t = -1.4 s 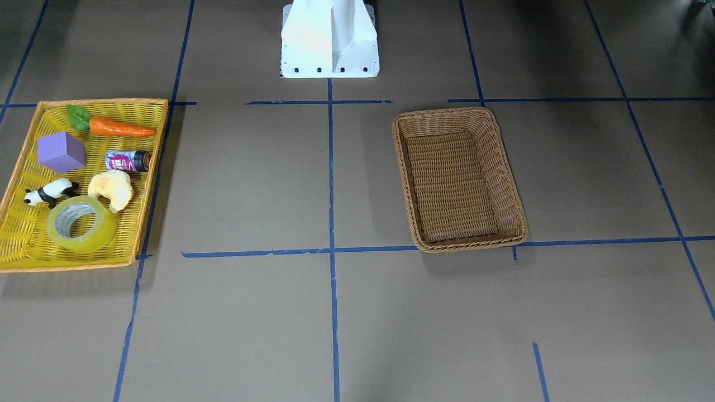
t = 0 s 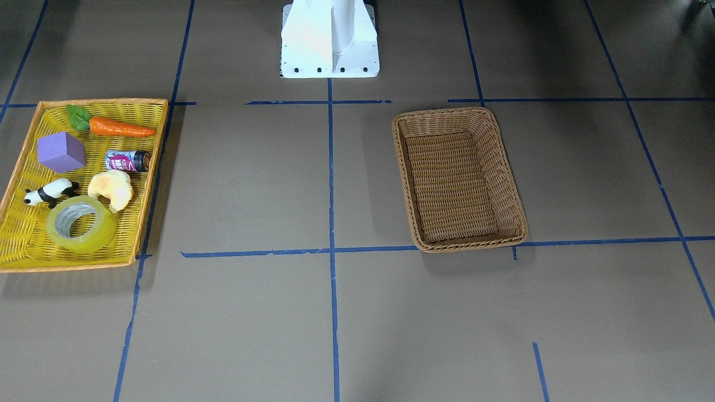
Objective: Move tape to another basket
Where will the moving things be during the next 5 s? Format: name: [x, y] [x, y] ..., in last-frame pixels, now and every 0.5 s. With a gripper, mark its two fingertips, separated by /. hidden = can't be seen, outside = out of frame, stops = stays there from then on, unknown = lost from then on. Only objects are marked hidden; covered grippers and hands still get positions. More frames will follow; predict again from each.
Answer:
yellow tape roll: [82, 224] [82, 224] [82, 224] [82, 224] [82, 224] [82, 224] [82, 224] [87, 222] [92, 221] [107, 214] [175, 177]
robot's left gripper: outside outside outside outside outside outside outside outside outside outside outside/[689, 191]
robot's right gripper: outside outside outside [18, 205]/outside [62, 222]/[19, 227] [77, 226]/[35, 230] [80, 228]/[42, 232] [66, 231]/[56, 232] [60, 227]/[50, 229] [94, 219]/[85, 220] [176, 197]/[169, 198]

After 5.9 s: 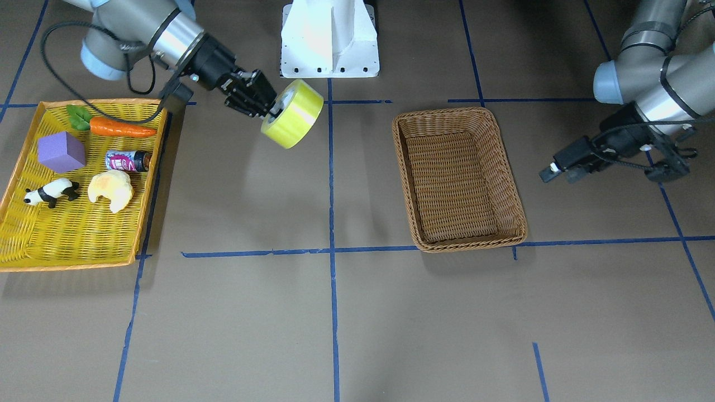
yellow tape roll: [293, 114] [314, 68] [330, 30] [334, 16] [336, 15] [337, 16] [337, 20] [339, 21] [344, 16] [348, 12] [369, 32]
robot's left gripper: [566, 180]/[542, 179] [518, 146]/[506, 140] [460, 101]/[462, 90] [398, 52]/[403, 39] [382, 32]/[385, 20] [362, 16]/[360, 6] [346, 8]/outside [340, 4]/outside [336, 3]/outside outside [357, 13]/[356, 10]
robot's right gripper: [287, 122]/[282, 125] [319, 71]/[315, 76] [331, 44]/[328, 50] [338, 19]/[336, 26] [339, 12]/[337, 18] [337, 27]/[335, 33] [338, 30]/[336, 36] [339, 32]/[337, 38] [340, 25]/[337, 33] [336, 11]/[328, 38] [332, 17]/[324, 44]

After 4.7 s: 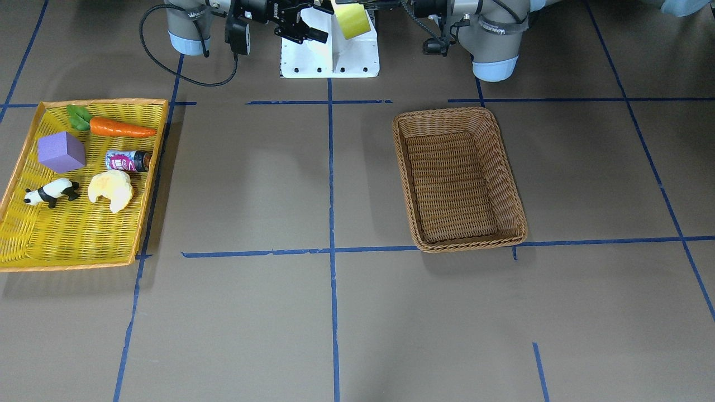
yellow tape roll: [350, 10] [384, 48] [414, 85] [430, 118] [446, 151] [454, 173] [451, 181] stops
robot's left gripper: outside [376, 36]/[374, 33] [398, 89]/[393, 89] [422, 137]/[415, 137] [439, 166]/[431, 166] [449, 167]/[432, 168] [481, 163]/[446, 165] [572, 175]/[535, 174] [677, 178]/[637, 173] outside/[692, 159] outside
robot's right gripper: [335, 12]/[327, 39] [327, 39]/[314, 63] [278, 120]/[249, 131] [204, 173]/[162, 179] [129, 190]/[77, 196] [71, 191]/[17, 198] [12, 191]/outside outside outside outside outside

